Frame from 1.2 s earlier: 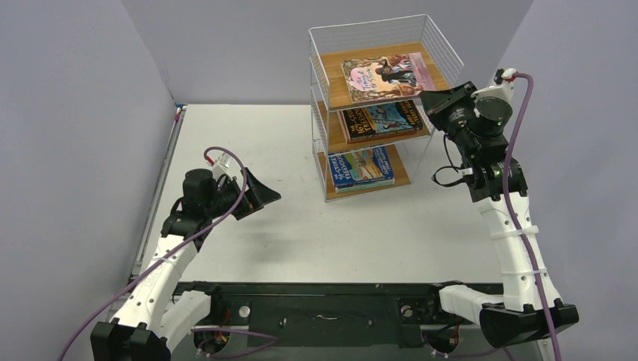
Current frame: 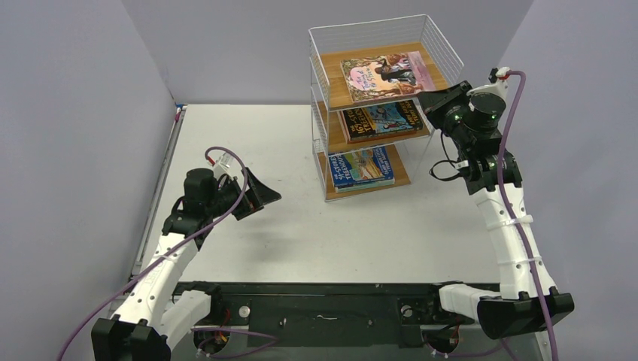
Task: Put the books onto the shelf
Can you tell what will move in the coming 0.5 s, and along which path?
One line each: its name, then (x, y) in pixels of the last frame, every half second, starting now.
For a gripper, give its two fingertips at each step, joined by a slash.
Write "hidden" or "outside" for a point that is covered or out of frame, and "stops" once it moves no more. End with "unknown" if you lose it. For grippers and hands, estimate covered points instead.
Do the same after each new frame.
robot's left gripper: (263, 205)/(280, 194) (255, 193)/(275, 184)
robot's right gripper: (420, 93)/(421, 95) (434, 112)/(457, 130)

